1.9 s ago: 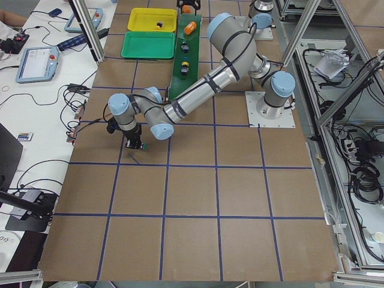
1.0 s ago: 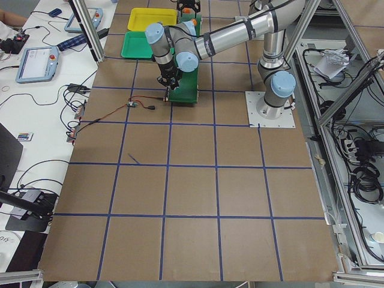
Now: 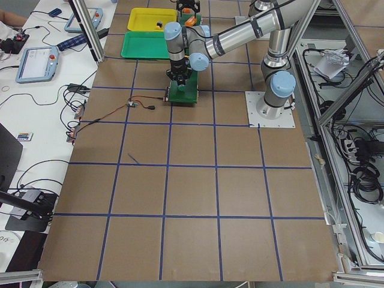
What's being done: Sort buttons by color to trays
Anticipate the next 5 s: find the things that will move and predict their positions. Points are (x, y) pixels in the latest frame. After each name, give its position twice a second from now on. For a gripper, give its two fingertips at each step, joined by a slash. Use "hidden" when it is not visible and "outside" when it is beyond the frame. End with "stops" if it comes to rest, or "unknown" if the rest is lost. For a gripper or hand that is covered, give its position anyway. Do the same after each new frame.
green push button: (181, 85) (181, 83) (182, 82) (182, 80) (182, 78) (183, 76) (183, 74) (183, 72) (183, 70) (184, 68) (184, 66)
yellow push button: hidden hidden (186, 56) (186, 55) (187, 53) (187, 51) (187, 50) (187, 48) (187, 46) (187, 44) (188, 42)
robot's left gripper: (179, 85)/(185, 84) (173, 79)/(188, 77) (174, 71)/(188, 65) (180, 62)/(189, 51) (185, 56)/(189, 44) (183, 56)/(186, 44) (181, 53)/(184, 41) stops
robot's right gripper: (194, 19)/(182, 17) (194, 19)/(182, 18) (193, 24)/(180, 22) (193, 27)/(180, 26) (193, 29)/(180, 28) (193, 30)/(180, 29) (191, 31)/(182, 30) (187, 30)/(182, 29) (171, 27)/(167, 26) (161, 26)/(156, 25) (162, 27)/(154, 25)

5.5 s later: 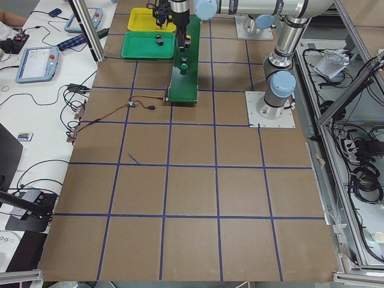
green push button: (184, 64) (184, 62) (184, 60) (184, 58) (184, 56) (185, 54) (185, 52) (185, 50) (185, 49) (186, 46) (186, 44)
yellow push button: (188, 41) (188, 39) (188, 37) (188, 36) (188, 34) (188, 32) (188, 31) (189, 29) (189, 27) (179, 22) (173, 19)
robot's right gripper: (166, 27)/(157, 24) (179, 25)/(170, 23) (192, 27)/(182, 26) (194, 27)/(185, 27) (194, 28)/(185, 28) (194, 28)/(185, 28) (194, 28)/(185, 28) (194, 29)/(185, 29) (192, 29)/(187, 29) (185, 25)/(181, 24) (170, 14)/(166, 13)

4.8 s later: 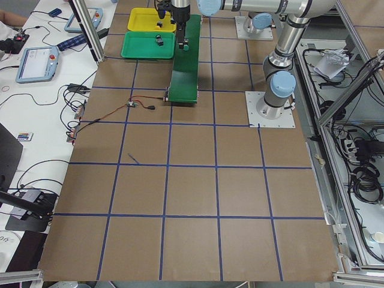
green push button: (186, 45) (186, 43) (186, 41) (186, 40) (186, 38) (186, 36) (187, 35) (187, 33) (187, 32) (186, 30) (186, 28)
robot's right gripper: (175, 18)/(170, 17) (168, 12)/(164, 11) (167, 13)/(163, 12) (168, 13)/(163, 12) (171, 11)/(160, 10) (180, 17)/(167, 16) (189, 23)/(177, 23) (193, 28)/(180, 27) (193, 29)/(181, 28) (193, 29)/(182, 29) (188, 29)/(184, 29)

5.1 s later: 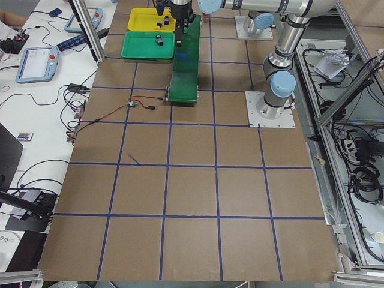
green push button: (185, 28) (174, 30) (162, 33) (161, 40) (158, 49) stops
robot's right gripper: (187, 28)/(183, 28) (172, 26)/(167, 25) (165, 33)/(160, 32) (165, 36)/(159, 35) (167, 34)/(157, 32) (173, 16)/(163, 14) outside outside outside outside outside

